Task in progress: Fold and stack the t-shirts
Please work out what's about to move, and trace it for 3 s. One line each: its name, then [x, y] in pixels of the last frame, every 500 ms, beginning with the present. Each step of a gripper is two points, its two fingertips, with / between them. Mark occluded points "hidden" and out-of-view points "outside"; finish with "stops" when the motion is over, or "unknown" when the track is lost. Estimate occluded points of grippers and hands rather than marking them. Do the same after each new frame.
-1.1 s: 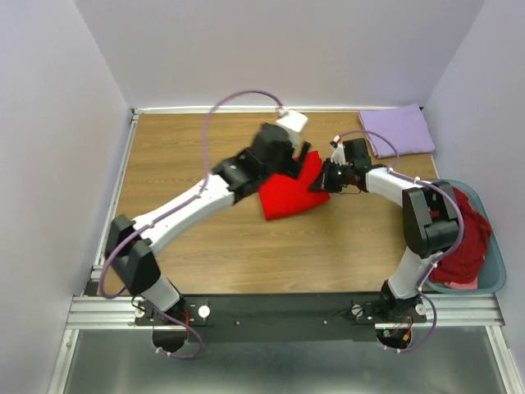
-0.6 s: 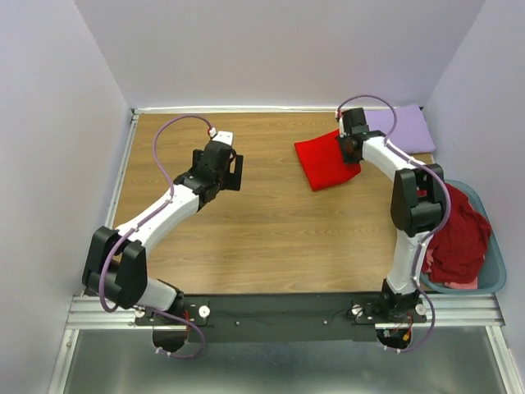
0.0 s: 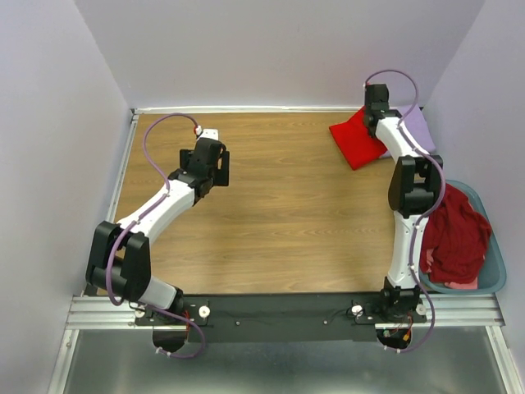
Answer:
folded red t-shirt: [361, 138] [377, 128] [390, 125] [395, 131] [401, 132] stops
robot's left gripper: [193, 174]/[219, 176] [191, 175]/[218, 176] [192, 176]/[218, 177] [193, 179]/[219, 181] [193, 179]/[219, 181] [186, 163]/[214, 161] [145, 173]/[176, 165]
robot's right gripper: [384, 132]/[384, 132] [395, 124]/[395, 124] [417, 120]/[417, 120] [421, 139]/[421, 139] [417, 128]/[440, 135] [439, 91]/[468, 106] [435, 147]/[467, 159]

